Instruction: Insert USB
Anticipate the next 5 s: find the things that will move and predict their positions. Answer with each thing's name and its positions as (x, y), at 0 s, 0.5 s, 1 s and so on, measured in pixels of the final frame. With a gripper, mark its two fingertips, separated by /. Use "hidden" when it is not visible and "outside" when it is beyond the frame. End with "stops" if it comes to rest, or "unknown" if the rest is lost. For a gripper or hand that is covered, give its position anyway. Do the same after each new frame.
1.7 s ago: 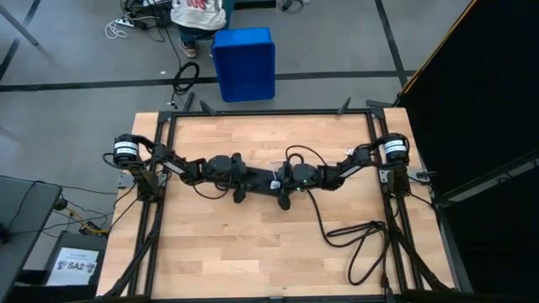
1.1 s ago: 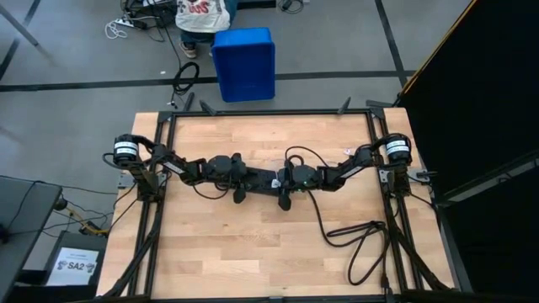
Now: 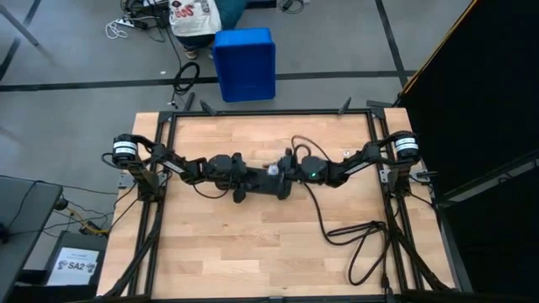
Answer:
white USB charger: (273, 170) (274, 178) (275, 183) (275, 183) (275, 183) (275, 183) (275, 182) (275, 181) (277, 187) (282, 200) (287, 210)
robot's left gripper: (255, 178)/(256, 187) (255, 175)/(256, 185) (259, 171)/(260, 182) (268, 172)/(268, 183) (277, 173)/(276, 184) (278, 172)/(278, 182) (278, 177)/(278, 178) (279, 177)/(279, 177) (279, 173)/(279, 173) (277, 168)/(277, 168) (276, 172)/(276, 172)
robot's right gripper: (260, 172)/(261, 167) (264, 185)/(264, 179) (265, 189)/(266, 183) (264, 189)/(264, 183) (264, 189)/(265, 184) (264, 190)/(265, 184) (265, 189)/(265, 183) (266, 187)/(267, 181) (267, 189)/(268, 184) (278, 216)/(277, 212) (281, 224)/(279, 214)

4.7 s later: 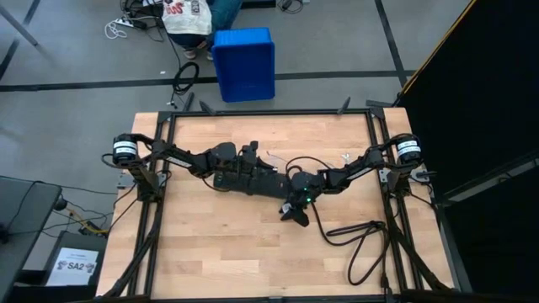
robot's left gripper: (277, 169)/(277, 169) (275, 172)/(275, 172) (265, 153)/(265, 153) (259, 147)/(262, 155) (254, 141)/(256, 148) (222, 161)/(222, 161) (210, 161)/(210, 161) (207, 153)/(207, 153) (212, 162)/(212, 162) (211, 175)/(211, 175) (211, 174)/(211, 174)
robot's right gripper: (281, 220)/(280, 215) (280, 223)/(277, 212) (279, 214)/(276, 206) (278, 212)/(276, 205) (277, 194)/(274, 186) (310, 164)/(310, 157) (347, 151)/(347, 149) (360, 152)/(360, 152) (342, 165)/(342, 165) (335, 167)/(335, 167) (335, 167)/(335, 167)

